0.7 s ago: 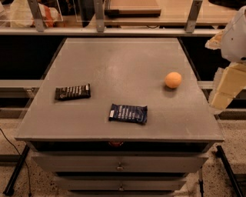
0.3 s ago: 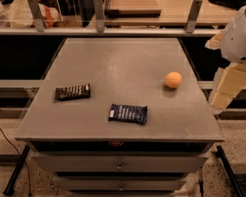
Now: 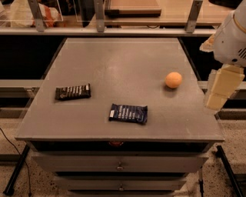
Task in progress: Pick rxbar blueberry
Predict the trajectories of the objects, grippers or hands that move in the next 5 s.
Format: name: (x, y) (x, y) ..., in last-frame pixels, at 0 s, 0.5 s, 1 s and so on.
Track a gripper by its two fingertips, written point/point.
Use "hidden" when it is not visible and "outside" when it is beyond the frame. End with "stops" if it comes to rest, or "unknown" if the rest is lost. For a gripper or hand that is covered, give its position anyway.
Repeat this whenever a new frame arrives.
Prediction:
robot gripper: (209, 112)/(201, 49) (191, 121)/(180, 67) (179, 127)/(169, 79) (172, 131)/(164, 85) (163, 132)/(156, 86) (150, 134)/(144, 87) (139, 134)/(134, 87) (131, 134)/(127, 88) (128, 133)/(125, 90) (124, 130)/(121, 94) (120, 119)/(119, 103)

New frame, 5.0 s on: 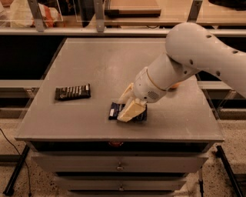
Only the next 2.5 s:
blue snack bar: (128, 112) (129, 111) (129, 111) (132, 105) (136, 86) (138, 73)
robot gripper: (120, 119)/(119, 103) (121, 118)/(119, 102) (121, 118)/(120, 102) (124, 113)/(122, 97) (129, 94)/(126, 77) (130, 81)/(128, 63)

